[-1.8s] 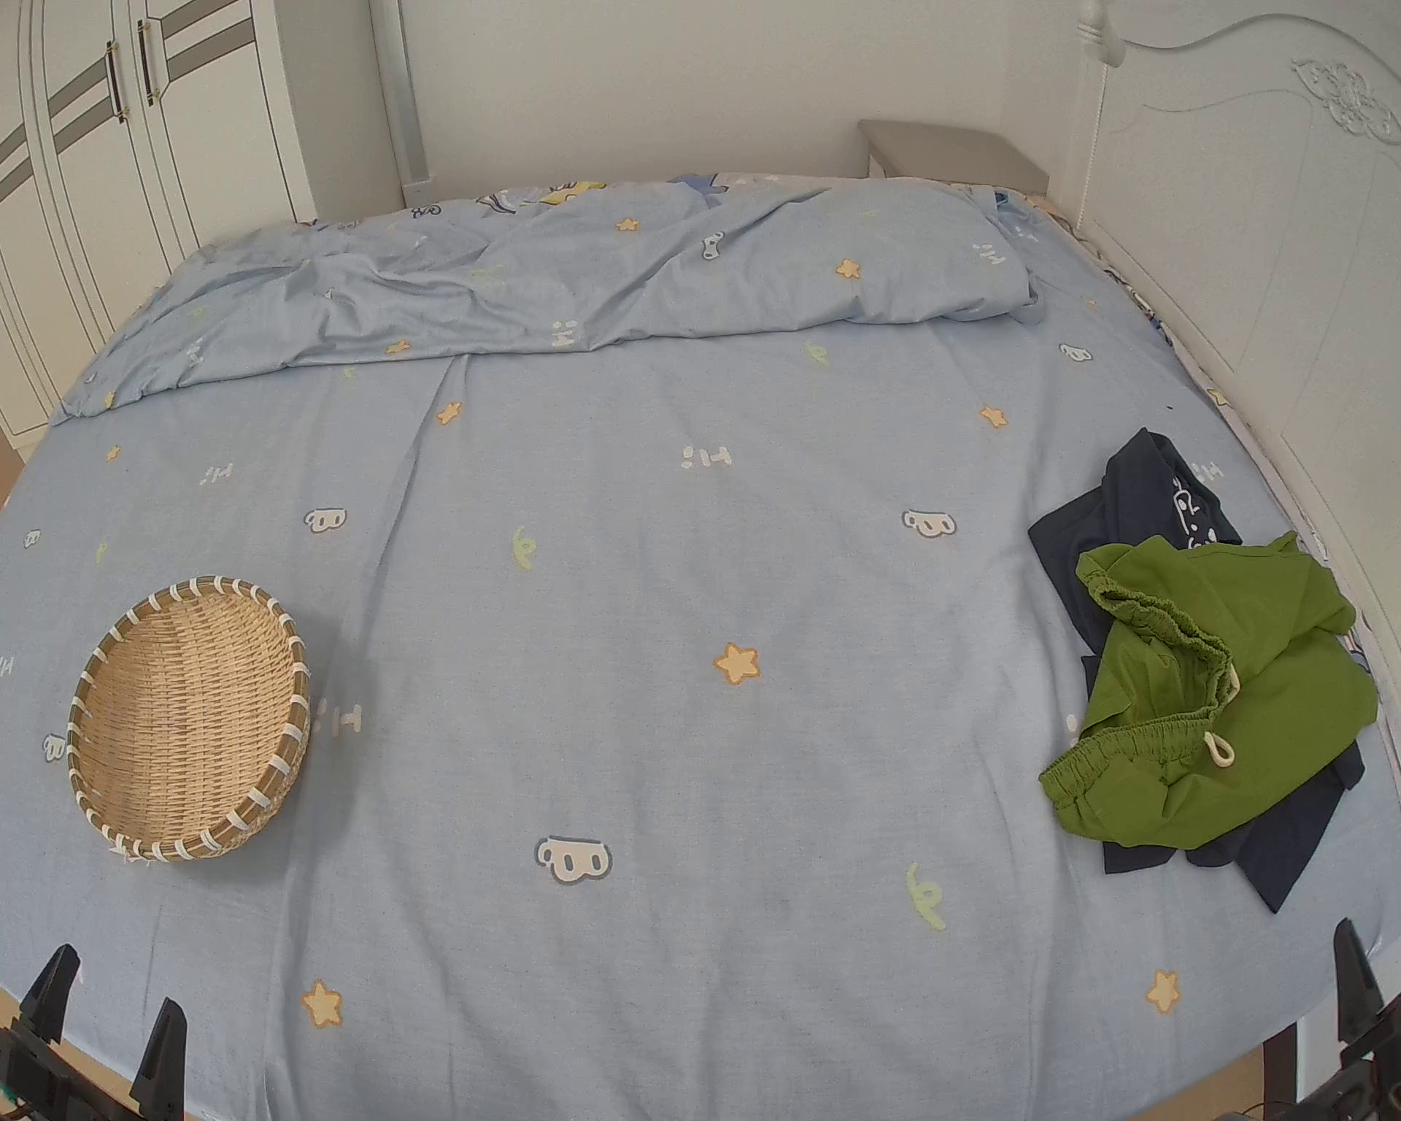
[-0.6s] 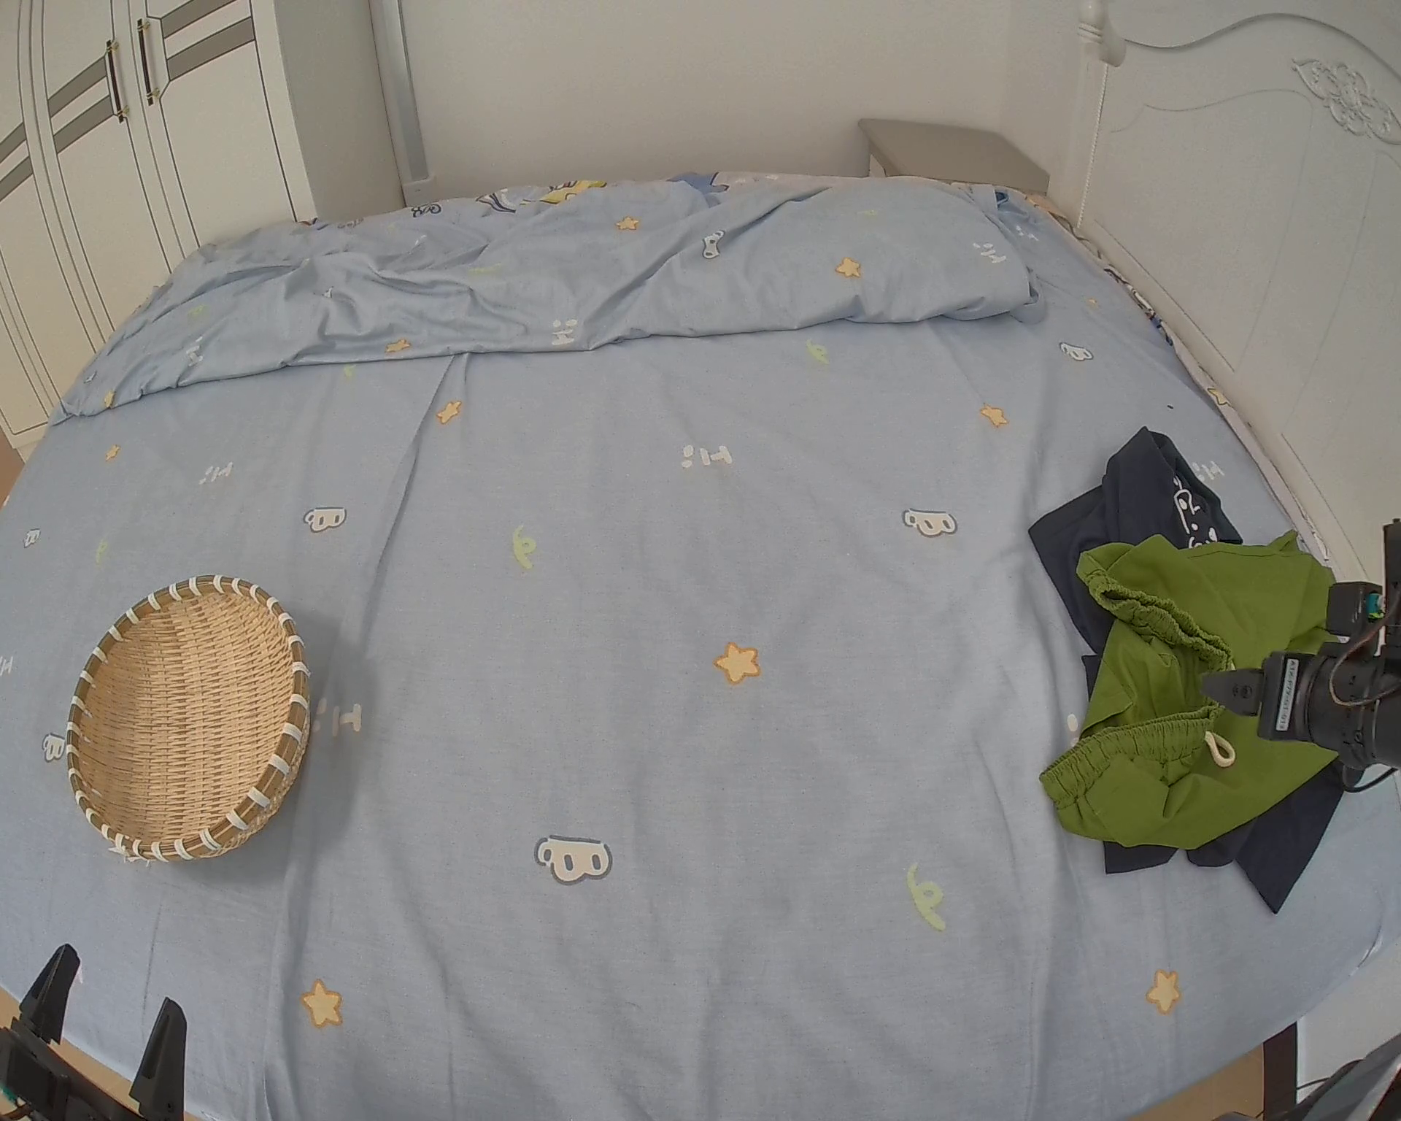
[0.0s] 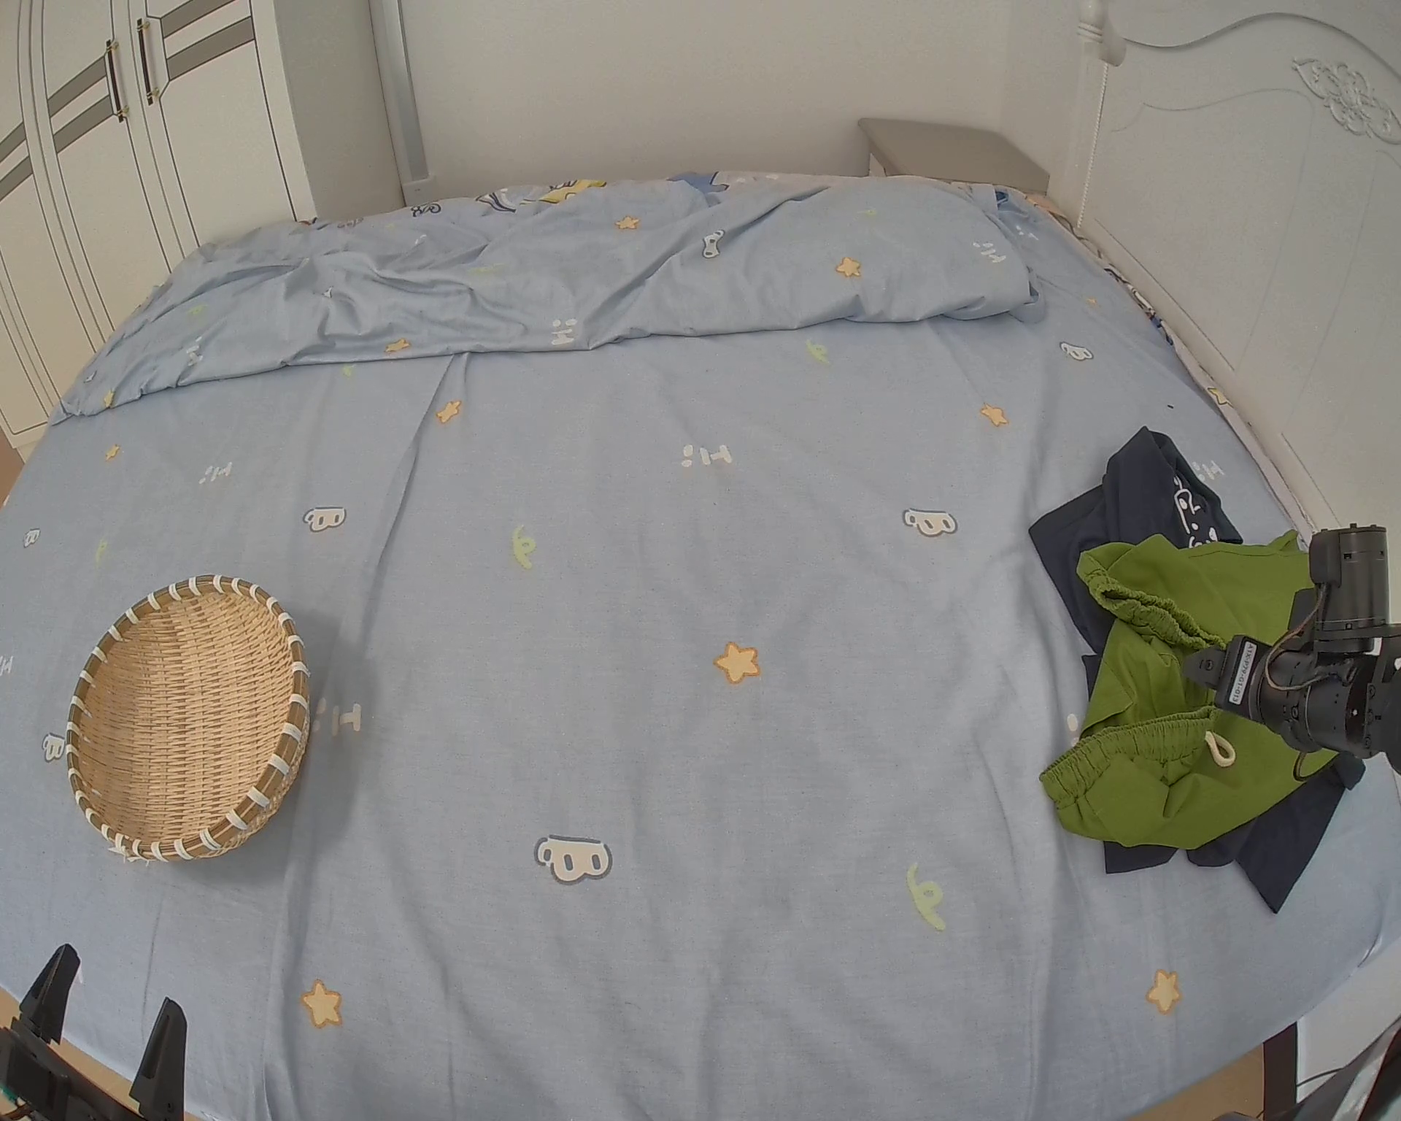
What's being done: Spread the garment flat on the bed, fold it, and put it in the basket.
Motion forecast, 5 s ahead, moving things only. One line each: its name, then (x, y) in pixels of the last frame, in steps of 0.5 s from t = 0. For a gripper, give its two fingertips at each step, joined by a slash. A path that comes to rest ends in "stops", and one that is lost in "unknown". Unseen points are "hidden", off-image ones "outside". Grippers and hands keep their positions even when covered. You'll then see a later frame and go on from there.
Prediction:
green shorts: (1211, 688) (1211, 688) (1208, 687) (1205, 686) (1120, 698) (979, 719) (838, 740) (791, 757) (777, 766) stops
robot's left gripper: (67, 941)/(165, 997) (67, 941)/(165, 997) (67, 941)/(165, 997) (67, 941)/(165, 997) (67, 941)/(165, 997) (67, 941)/(165, 997) (67, 941)/(165, 997) (68, 941)/(167, 999) (20, 902)/(100, 961) (129, 788)/(171, 838) (342, 785)/(421, 839)
robot's right gripper: (1182, 669)/(1265, 697) (1178, 668)/(1259, 700) (1201, 690)/(1208, 693) (1166, 656)/(1175, 660) (1085, 475)/(1094, 481) (825, 342)/(838, 354) (586, 500)/(600, 506) (506, 611)/(639, 637) (593, 585)/(723, 619) (849, 548)/(952, 603) (1035, 539)/(1102, 604)

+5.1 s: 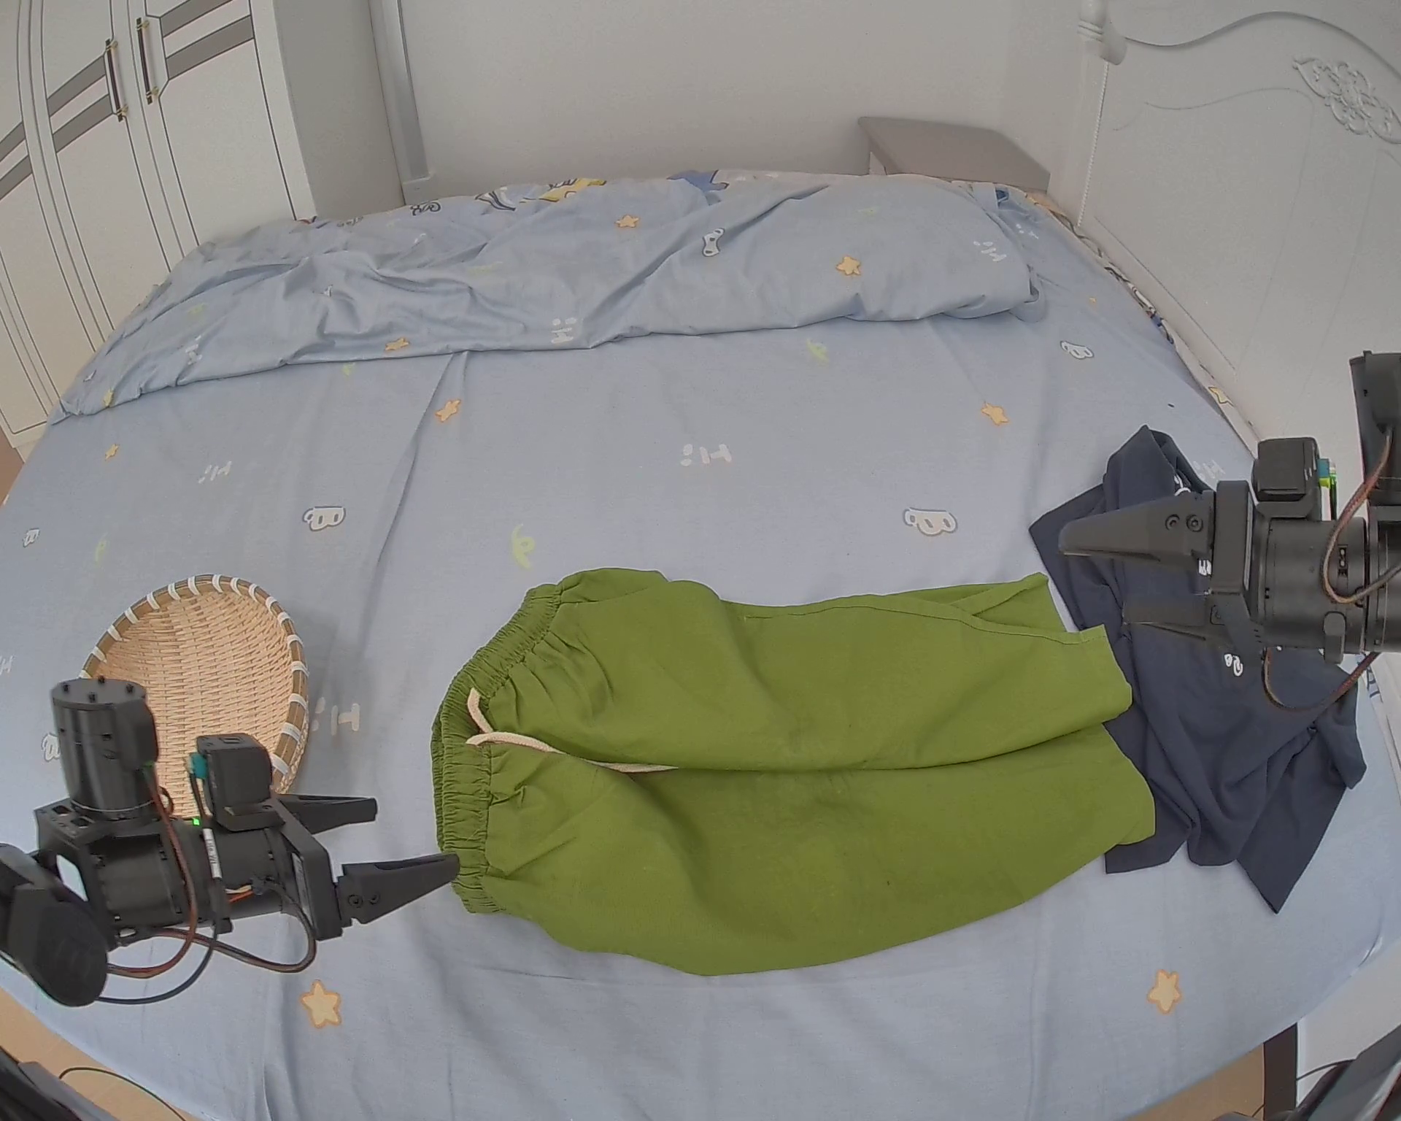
green shorts: (777, 766) (777, 766) (777, 766) (777, 765) (765, 769) (747, 779) (730, 790) (713, 801) (709, 804) (709, 802) (711, 817)
robot's left gripper: (366, 795)/(442, 851) (452, 866)/(517, 930) (473, 870)/(540, 933) (498, 901)/(506, 909) (461, 894)/(468, 899) (403, 971)/(406, 970) (376, 976)/(379, 976) (370, 984)/(373, 983) stops
robot's right gripper: (1058, 544)/(1120, 609) (1112, 577)/(1162, 638) (1115, 580)/(1164, 641) (1113, 580)/(1162, 640) (1111, 583)/(1159, 642) (1097, 647)/(1146, 696) (1097, 821)/(1154, 835) (1070, 857)/(1119, 858) (1030, 887)/(1075, 890) (1051, 877)/(1055, 878) (1086, 878)/(1090, 880)

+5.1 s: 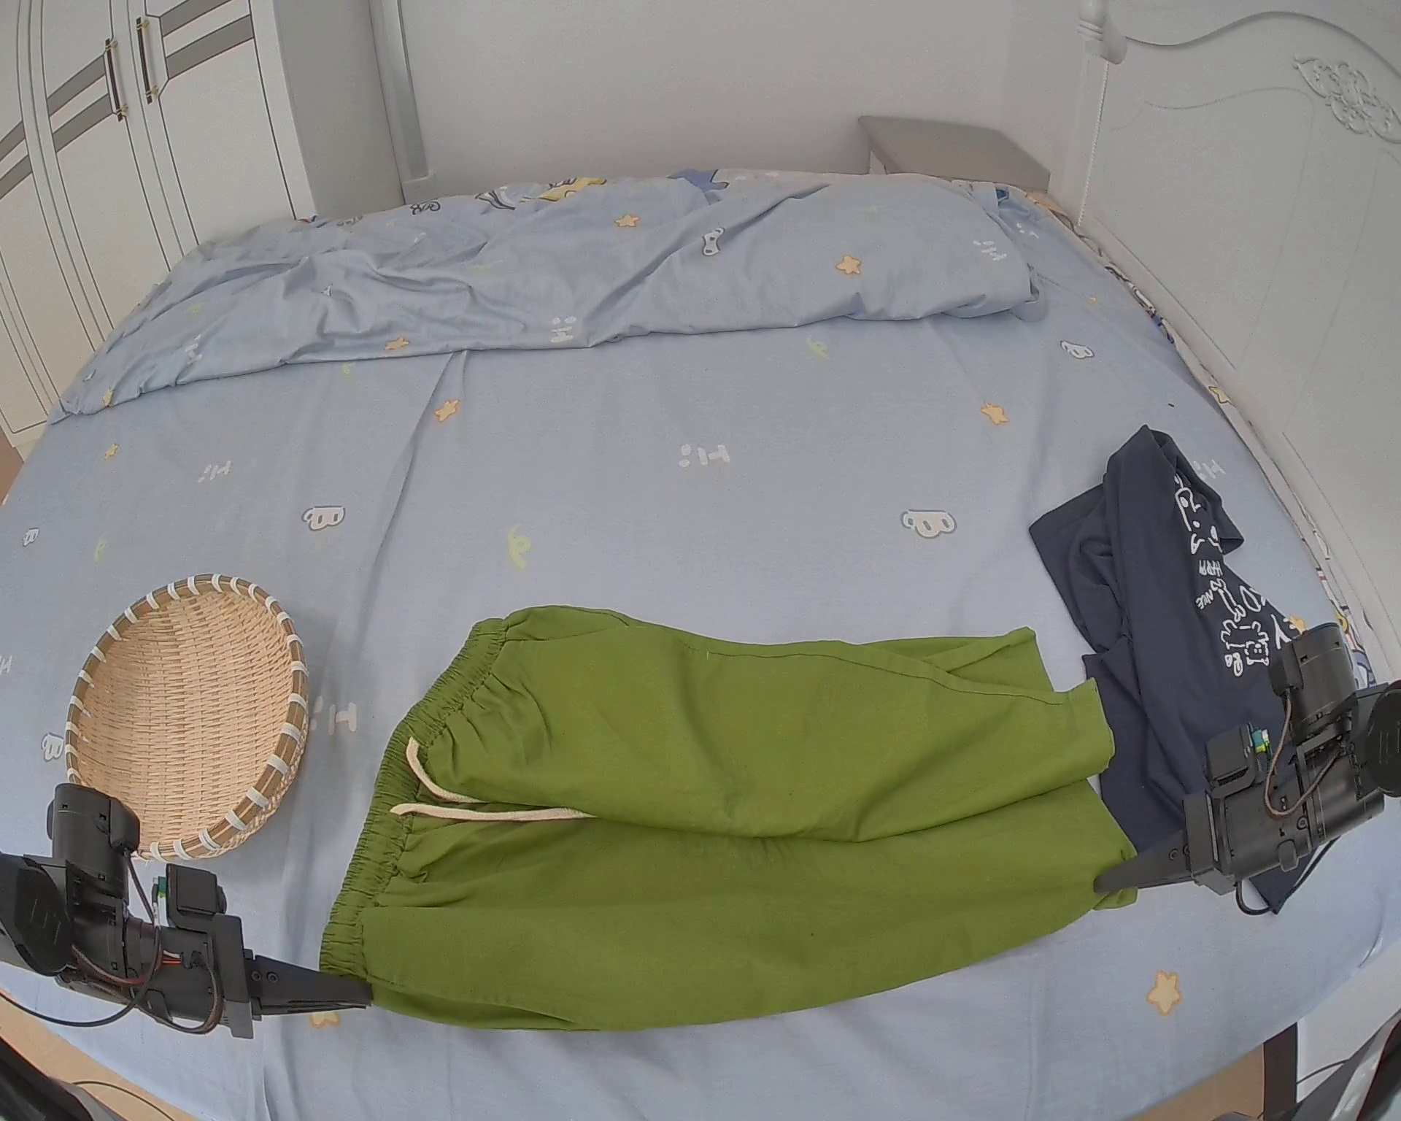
green shorts: (711, 821) (717, 862) (723, 903) (725, 911) (725, 911) (725, 911) (725, 911) (725, 911) (720, 906) (707, 897) (705, 895)
robot's left gripper: (358, 988)/(360, 984) (349, 1063)/(354, 1062) (349, 1091)/(368, 1089) (334, 1085)/(376, 1078) (270, 963)/(306, 937) (311, 708)/(368, 671) (417, 696)/(487, 660) (460, 728)/(527, 695) (476, 714)/(484, 710) (447, 688)/(455, 683) (443, 683)/(450, 679)
robot's right gripper: (1092, 886)/(1096, 887) (1095, 992)/(1099, 992) (1088, 1026)/(1099, 1026) (1072, 1022)/(1119, 1022) (1122, 890)/(1163, 897) (1149, 687)/(1189, 702) (1143, 662)/(1185, 679) (1138, 663)/(1180, 680) (1134, 675)/(1177, 691) (1097, 759)/(1147, 768) (1054, 803)/(1107, 810)

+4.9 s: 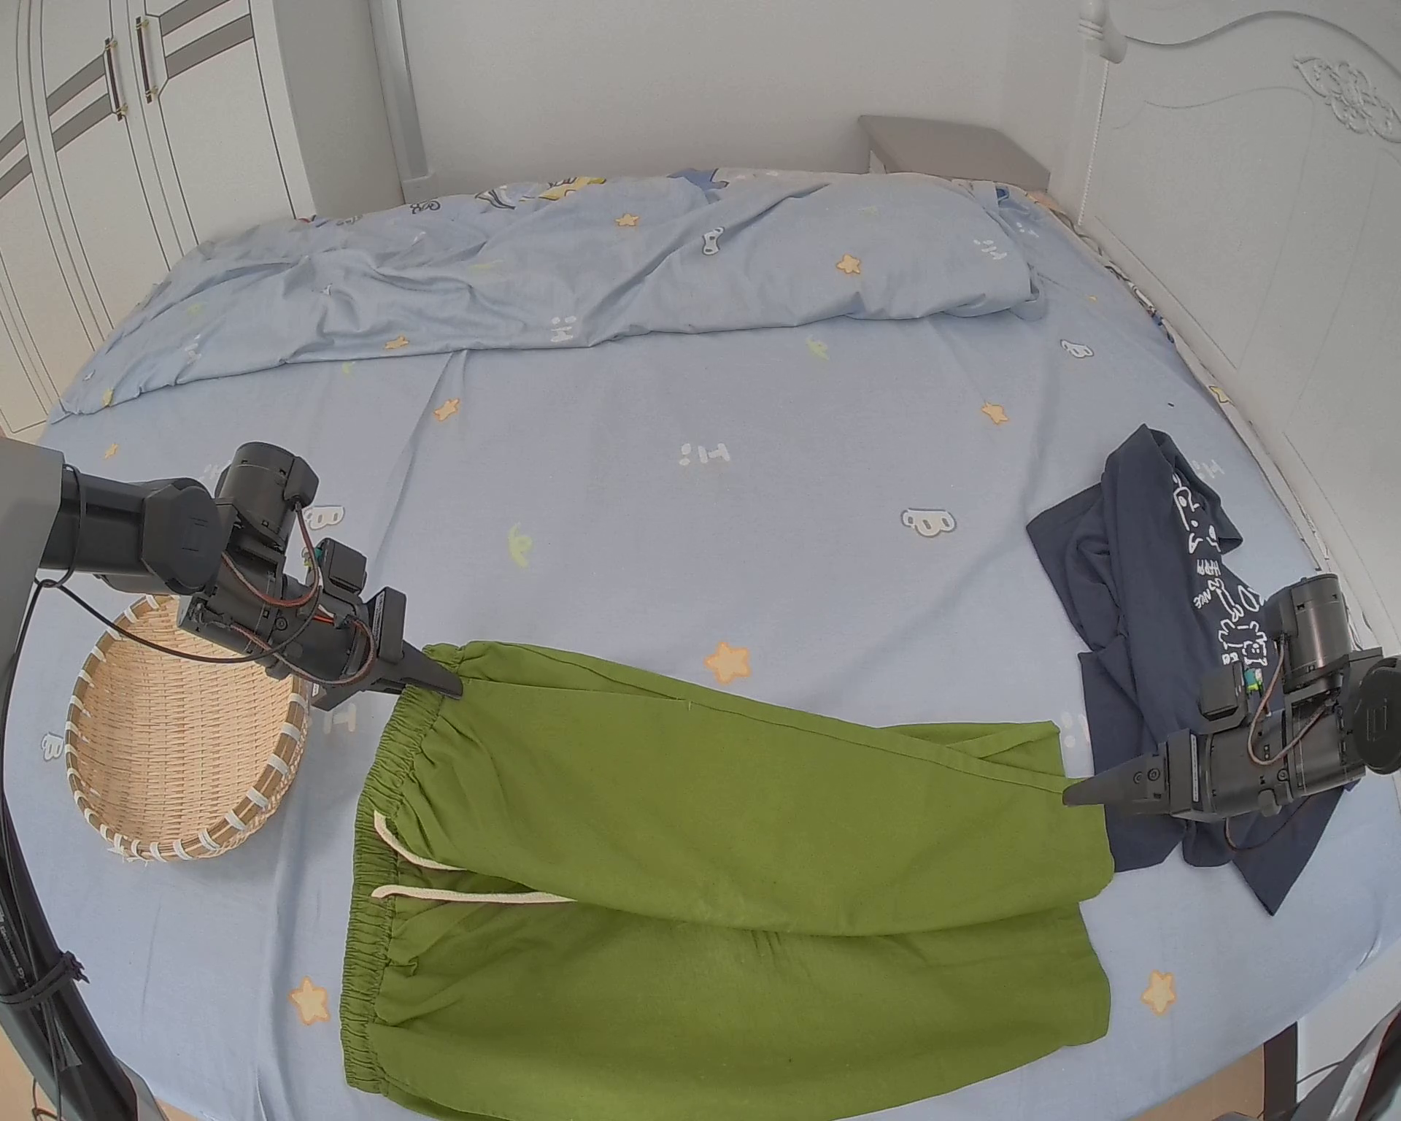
green shorts: (705, 895) (705, 895) (705, 893) (725, 869) (733, 832) (733, 788) (725, 773) (720, 757) (718, 766) (718, 784) (718, 784)
robot's left gripper: (443, 684)/(450, 680) (442, 682)/(450, 677) (443, 682)/(450, 678) (428, 664)/(436, 659) (404, 634)/(411, 629) (382, 598)/(389, 593) (373, 582)/(380, 578) (378, 558)/(384, 554) (376, 570)/(413, 547) (362, 568)/(419, 533) (332, 652)/(388, 611)
robot's right gripper: (1060, 799)/(1113, 807) (1029, 815)/(1082, 819) (1059, 808)/(1063, 808) (1084, 699)/(1088, 700) (1059, 546)/(1064, 547) (1043, 447)/(1047, 448) (987, 439)/(992, 440) (960, 417)/(965, 418) (923, 454)/(967, 466) (928, 454)/(999, 478) (1000, 554)/(1069, 587)

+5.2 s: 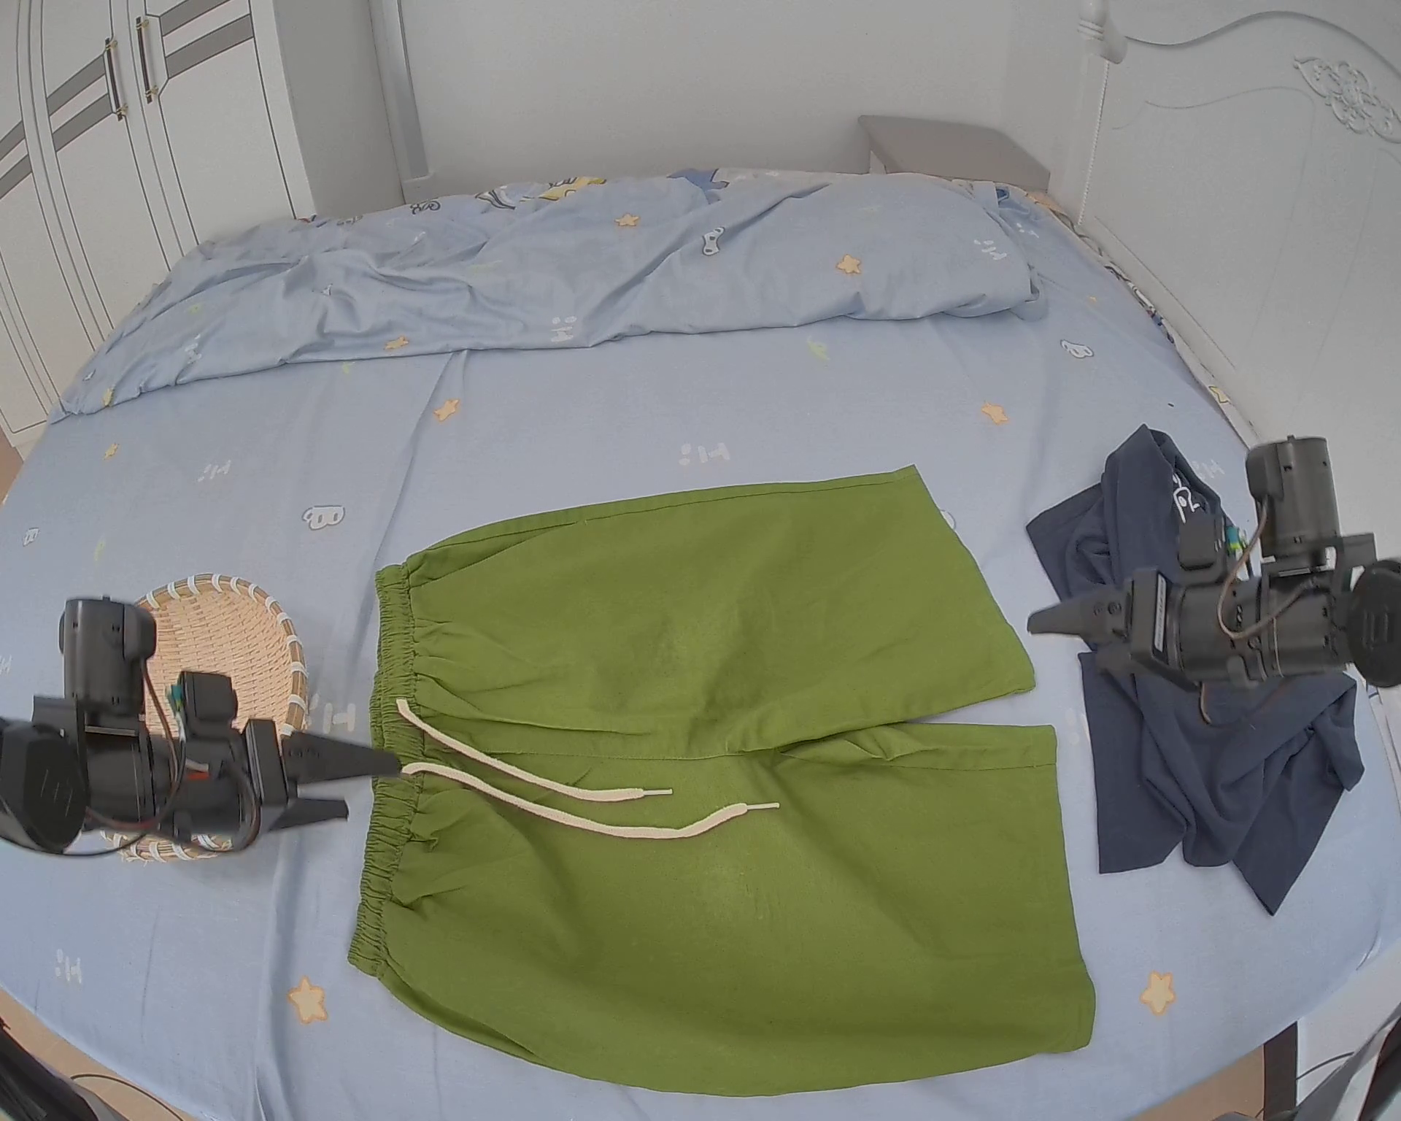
robot's left gripper: (338, 790)/(387, 748) (338, 948)/(372, 928) (346, 951)/(381, 928) (356, 962)/(391, 936) (365, 951)/(400, 925) (379, 938)/(382, 936) (344, 978)/(348, 978) (332, 983)/(336, 983) stops
robot's right gripper: (1025, 625)/(1091, 655) (1066, 742)/(1122, 759) (1066, 753)/(1120, 765) (1066, 754)/(1120, 766) (1065, 758)/(1120, 769) (1061, 766)/(1117, 774) (1057, 868)/(1115, 866) (1051, 999)/(1112, 990) (1025, 1034)/(1075, 1023) (1010, 1046)/(1058, 1033) (986, 1068)/(1036, 1050)

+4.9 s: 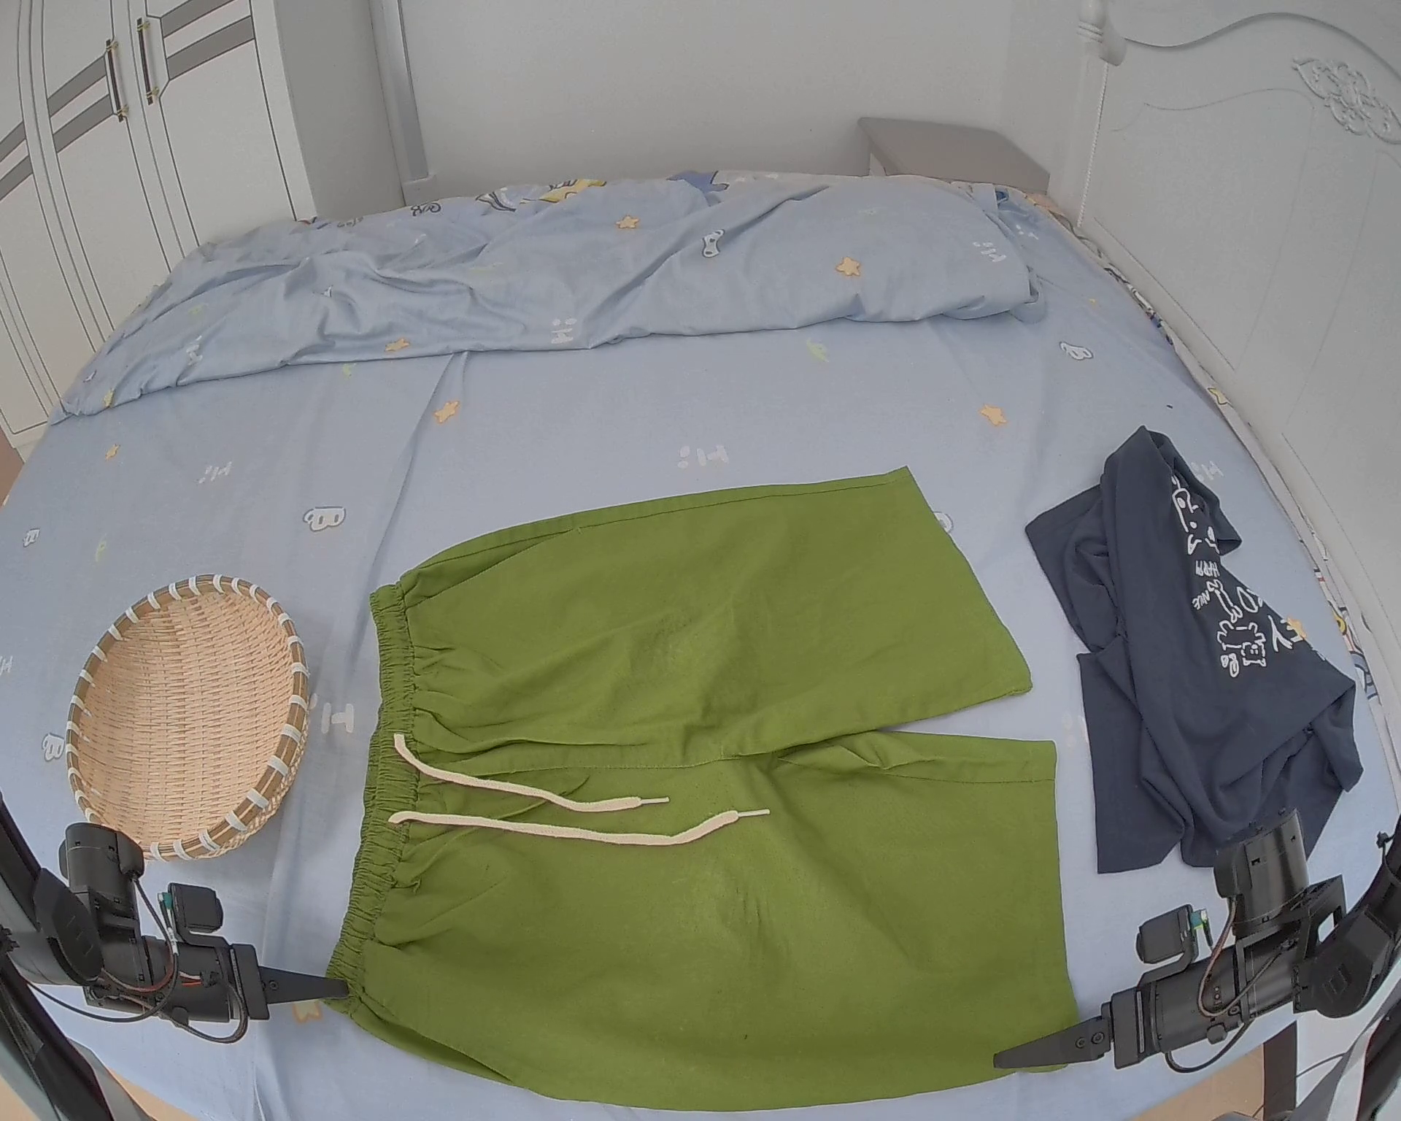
green shorts: (709, 799) (711, 800) (710, 793) (706, 772) (701, 751) (706, 673) (702, 628) (695, 633) (688, 647) stops
robot's left gripper: (333, 981)/(336, 981) (332, 981)/(336, 980) (334, 990)/(338, 990) (333, 1034)/(337, 1032) (293, 908)/(296, 903) (275, 687)/(278, 680) (299, 601)/(302, 594) (304, 609)/(307, 602) (320, 617)/(324, 609) (324, 624)/(357, 542) (335, 600)/(368, 516)
robot's right gripper: (991, 1064)/(1040, 1047) (995, 1068)/(1025, 1058) (1033, 1075)/(1038, 1074) (1050, 1060)/(1054, 1059) (1055, 895)/(1059, 896) (1045, 549)/(1049, 553) (984, 430)/(989, 435) (937, 440)/(942, 444) (916, 478)/(933, 490) (891, 472)/(949, 511) (921, 546)/(978, 581)

